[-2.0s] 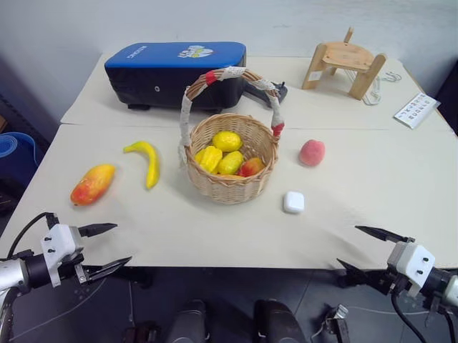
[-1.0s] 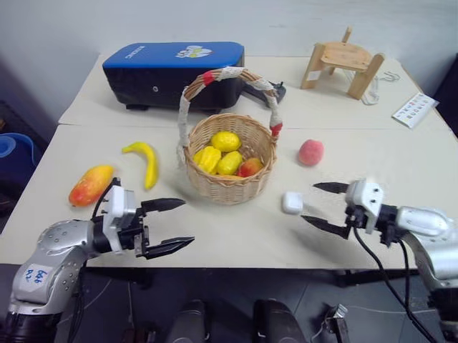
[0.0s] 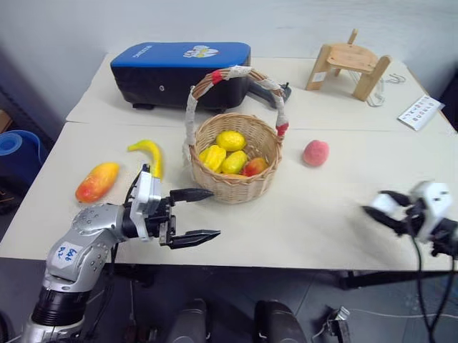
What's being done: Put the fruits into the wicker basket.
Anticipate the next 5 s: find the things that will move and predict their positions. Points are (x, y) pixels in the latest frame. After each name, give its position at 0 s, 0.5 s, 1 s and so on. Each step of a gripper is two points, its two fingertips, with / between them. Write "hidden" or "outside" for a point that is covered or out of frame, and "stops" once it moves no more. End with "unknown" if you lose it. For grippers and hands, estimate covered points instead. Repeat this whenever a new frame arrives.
white earbud case: (384, 204) (434, 213) stops
large red-yellow mango: (93, 184) (93, 184) (93, 184) (93, 184) (84, 190) (114, 178) (179, 162) (218, 162) (233, 162) stops
left gripper: (214, 194)/(221, 232) (227, 191)/(233, 231) (142, 198)/(162, 223) (16, 232)/(49, 229) (63, 182)/(92, 188) (110, 172)/(130, 192) (172, 148)/(187, 184) (201, 143)/(213, 183) (115, 178)/(130, 202) (59, 193)/(82, 196) (118, 174)/(134, 177)
right gripper: (379, 192)/(362, 207) (422, 207)/(407, 199) (338, 195)/(317, 224) (277, 194)/(258, 233) (275, 187)/(258, 227) (284, 185)/(264, 222) (297, 182)/(273, 217) (297, 173)/(273, 210) (293, 171)/(270, 210) (290, 173)/(269, 213) (295, 173)/(274, 211)

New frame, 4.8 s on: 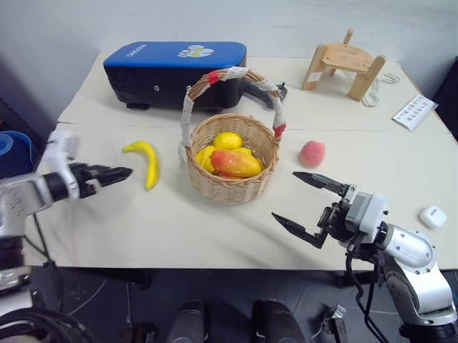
yellow banana: (148, 161) (153, 170) (157, 180) (226, 168) (224, 159) (225, 155) (223, 156) (219, 156) stops
pink peach: (312, 153) (312, 153) (312, 153) (312, 153) (312, 153) (312, 153) (312, 153) (310, 151) (311, 146) (296, 151) (266, 155)
left gripper: (114, 169)/(133, 170) (123, 183)/(136, 188) (132, 197)/(138, 207) (198, 187)/(200, 203) (206, 156)/(208, 189) (167, 147)/(176, 182) (147, 155)/(158, 186) (155, 158)/(166, 189) (160, 156)/(171, 189) (161, 158)/(173, 191) (163, 161)/(175, 195)
right gripper: (292, 173)/(271, 212) (300, 172)/(278, 210) (307, 172)/(284, 208) (314, 175)/(290, 209) (333, 183)/(304, 214) (387, 204)/(352, 225) (358, 167)/(336, 173) (311, 139)/(298, 142) (308, 141)/(293, 148) (295, 146)/(281, 162) (280, 153)/(267, 175)

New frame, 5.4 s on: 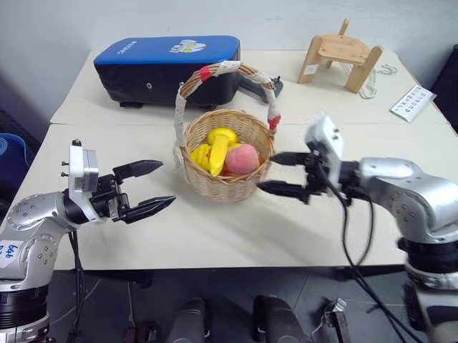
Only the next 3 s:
large red-yellow mango: (233, 162) (233, 162) (232, 172) (283, 169) (347, 162) (367, 156) (369, 156)
yellow banana: (218, 156) (218, 156) (213, 157) (268, 147) (337, 134) (359, 127) (360, 126)
pink peach: (241, 159) (241, 159) (233, 169) (280, 164) (342, 154) (364, 148) (365, 147)
wicker basket with handle: (231, 144) (231, 144) (228, 148) (286, 146) (358, 142) (379, 138) (380, 138)
left gripper: (164, 164)/(176, 197) (161, 156)/(174, 190) (161, 154)/(176, 188) (177, 153)/(189, 187) (196, 153)/(205, 187) (190, 165)/(198, 198) (175, 187)/(183, 219)
right gripper: (268, 159)/(256, 185) (275, 116)/(257, 146) (260, 128)/(255, 141) (318, 138)/(314, 143) (395, 143)/(388, 146) (438, 157)/(418, 161) (441, 184)/(406, 208)

